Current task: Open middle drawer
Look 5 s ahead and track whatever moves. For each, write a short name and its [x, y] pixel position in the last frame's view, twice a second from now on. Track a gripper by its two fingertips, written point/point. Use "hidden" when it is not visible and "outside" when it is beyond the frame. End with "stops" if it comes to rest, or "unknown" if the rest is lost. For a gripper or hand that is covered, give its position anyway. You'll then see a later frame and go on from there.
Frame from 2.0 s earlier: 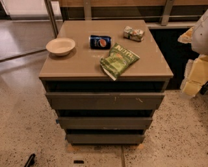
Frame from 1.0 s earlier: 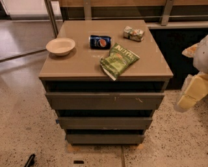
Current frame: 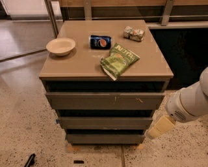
robot gripper with yellow fingers: [163, 95]/[149, 136] [159, 104]/[151, 126] [155, 113]/[154, 117] [156, 117]/[155, 120] [146, 125]/[145, 128] [136, 129]/[135, 131] [133, 125]/[132, 127] [134, 126]/[133, 128] [135, 124]/[134, 126] [136, 121]/[135, 122] [135, 117]/[134, 118]

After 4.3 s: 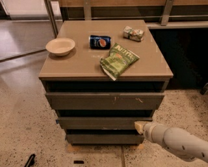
robot gripper with yellow fingers: [136, 122]/[135, 124] [135, 118]/[134, 120] [134, 114]/[133, 116] [134, 112]/[133, 114] [135, 114]/[134, 116] [134, 115]/[133, 117] [133, 114]/[132, 116] stops

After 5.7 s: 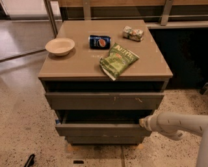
grey wooden drawer: [104, 125] [105, 127] [105, 127] [105, 128] [104, 129] [104, 130] [105, 132] [105, 133] [105, 134] [105, 135] [105, 137]
robot gripper with yellow fingers: [140, 120]/[139, 122] [143, 122]/[142, 125] [141, 124]/[140, 126] [139, 126]/[138, 128] [139, 129]/[139, 131] [140, 131]/[140, 133] [141, 132]/[140, 134] [141, 135]/[141, 137] [140, 137]/[139, 139] [140, 140]/[139, 142] [139, 143]/[139, 145]

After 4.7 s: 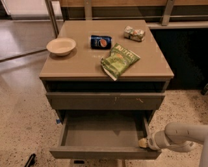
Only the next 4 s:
grey wooden drawer: [105, 136] [105, 138] [105, 139] stops
robot gripper with yellow fingers: [139, 141]/[139, 143] [139, 144]/[139, 146] [139, 147]/[139, 149] [139, 149]/[138, 151] [136, 145]/[136, 147] [135, 142]/[134, 144] [135, 141]/[134, 143] [137, 141]/[131, 145] [145, 139]/[123, 152]

